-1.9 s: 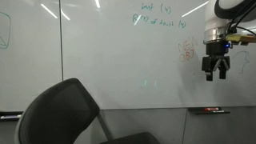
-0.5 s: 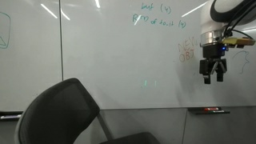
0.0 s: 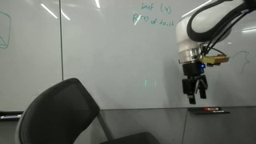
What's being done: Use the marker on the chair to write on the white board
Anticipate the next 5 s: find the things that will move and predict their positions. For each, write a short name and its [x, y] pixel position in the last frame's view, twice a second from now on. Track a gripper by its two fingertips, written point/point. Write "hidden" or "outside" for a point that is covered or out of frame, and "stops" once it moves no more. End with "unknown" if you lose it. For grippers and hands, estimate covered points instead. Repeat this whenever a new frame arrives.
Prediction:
gripper: [203, 99]/[194, 104] [188, 114]/[178, 122] [179, 127]/[169, 137] [176, 137]/outside outside outside outside outside outside outside outside

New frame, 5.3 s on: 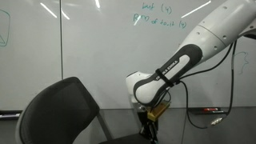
green and white marker: hidden [154, 117] [155, 98] [155, 84] [154, 72] [154, 74] [154, 75] [155, 77] [158, 74] [161, 74] [160, 75]
gripper: [156, 141]/outside [154, 115]/[152, 117] [157, 97]/[155, 99] [156, 83]/[155, 85] [156, 72]/[154, 74] [156, 72]/[155, 74] [156, 75]/[154, 77] [156, 76]/[155, 78] [161, 74]/[160, 76] [164, 74]/[163, 76] [162, 71]/[161, 72]

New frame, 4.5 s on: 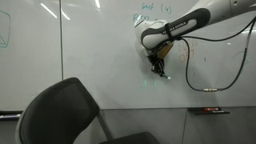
green and white marker: [161, 74] [160, 75] [159, 76] [159, 77] [160, 78] [167, 79] [174, 82] [172, 85] [166, 88] [158, 90] [154, 86]
gripper: [164, 74]/[163, 76] [162, 71]/[161, 72] [162, 71]/[161, 73] [162, 77]/[160, 79] [162, 78]/[161, 80] [170, 79]/[169, 81] [176, 83]/[175, 85] [174, 85]/[173, 87] [167, 89]/[166, 90] [158, 91]/[157, 93] [155, 86]/[155, 87]

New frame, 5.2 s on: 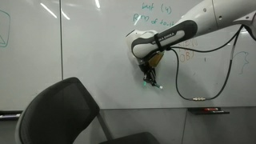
green and white marker: [153, 84] [152, 83] [150, 82] [150, 83] [152, 83] [156, 81] [158, 78] [158, 79] [155, 83] [152, 83] [156, 81]
gripper: [155, 84]/[155, 86] [153, 82]/[152, 84] [152, 82]/[151, 84] [153, 83]/[152, 85] [155, 82]/[154, 84] [158, 80]/[157, 82] [160, 77]/[159, 79] [161, 78]/[160, 80] [158, 83]/[158, 85] [154, 83]/[153, 84] [159, 82]/[158, 83]

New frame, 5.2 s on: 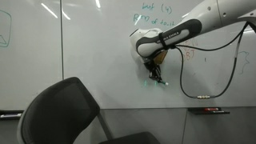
green and white marker: [159, 80] [157, 75] [156, 71] [156, 71] [156, 73] [158, 76] [168, 78] [182, 93] [191, 102] [195, 105] [197, 106]
gripper: [161, 80]/[160, 82] [162, 75]/[161, 77] [158, 71]/[157, 72] [158, 71]/[157, 73] [158, 73]/[157, 75] [158, 76]/[157, 78] [170, 77]/[170, 79] [185, 93]/[184, 94] [192, 101]/[191, 102] [195, 105]/[194, 106] [197, 105]/[196, 106]

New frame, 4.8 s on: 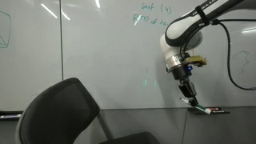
green and white marker: [196, 106] [196, 108] [191, 121] [182, 135] hidden hidden hidden hidden hidden hidden hidden
gripper: [197, 105]/[196, 106] [198, 106]/[197, 106] [196, 116]/[195, 117] [184, 134]/[184, 137] [170, 142]/outside outside outside outside outside stops

